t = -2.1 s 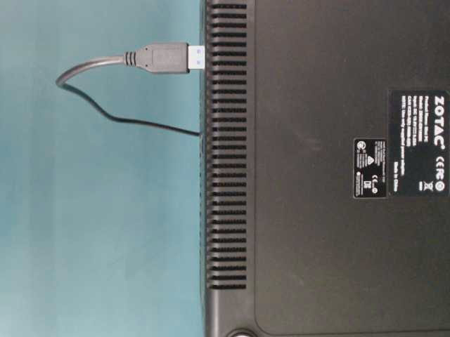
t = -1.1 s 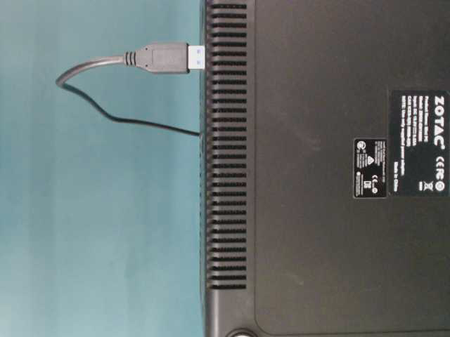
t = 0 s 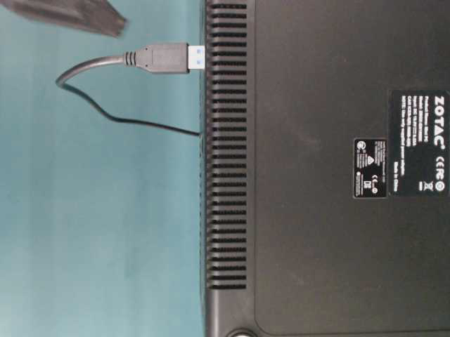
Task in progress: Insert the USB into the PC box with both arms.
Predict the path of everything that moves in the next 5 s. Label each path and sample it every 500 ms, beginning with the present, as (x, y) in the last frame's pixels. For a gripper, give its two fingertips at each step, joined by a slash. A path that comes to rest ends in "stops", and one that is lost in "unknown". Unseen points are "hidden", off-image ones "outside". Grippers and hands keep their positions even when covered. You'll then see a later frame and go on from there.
black USB plug: (166, 58) (166, 58) (166, 58) (164, 60) (163, 63) (161, 66) (114, 123) (138, 139) (161, 146) stops
black robot gripper: (124, 22)/(121, 32) (143, 35)/(146, 51) (155, 56)/(167, 80) (157, 59)/(164, 77) (159, 62)/(161, 74) (161, 65)/(159, 72) (116, 121)/(116, 126) (141, 136)/(140, 141) (163, 143)/(162, 147) stops

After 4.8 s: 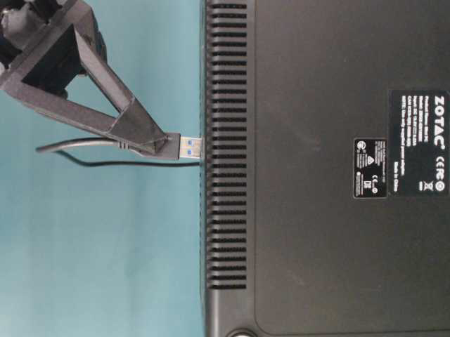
black USB plug: (161, 146) (162, 147) (169, 147) (173, 148) stops
black robot gripper: (166, 142)/(165, 146) (167, 144)/(165, 147) (175, 143)/(173, 147) (179, 144)/(177, 149) (179, 146)/(177, 150) (181, 143)/(181, 147) (184, 138)/(185, 142) (160, 149)/(160, 152) (149, 154)/(149, 155) stops

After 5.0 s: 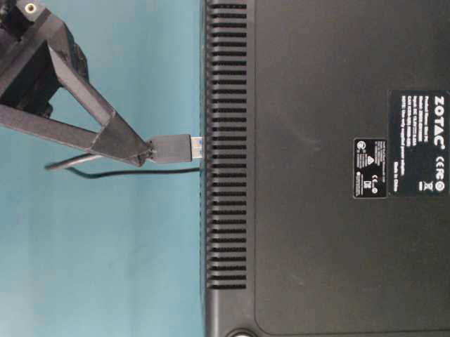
black robot gripper: (150, 152)/(149, 153) (153, 153)/(152, 154) (156, 155)/(155, 154) (161, 151)/(160, 150) (165, 151)/(164, 150) (169, 154)/(168, 153) (170, 153)/(169, 152) (172, 152)/(170, 151) (172, 149)/(170, 148) stops

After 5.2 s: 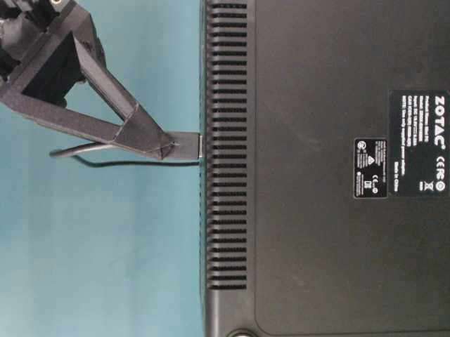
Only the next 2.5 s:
black robot gripper: (172, 147)/(170, 147) (160, 132)/(156, 142) (135, 101)/(134, 114) (119, 76)/(120, 91) (100, 57)/(99, 68) (80, 37)/(78, 45)

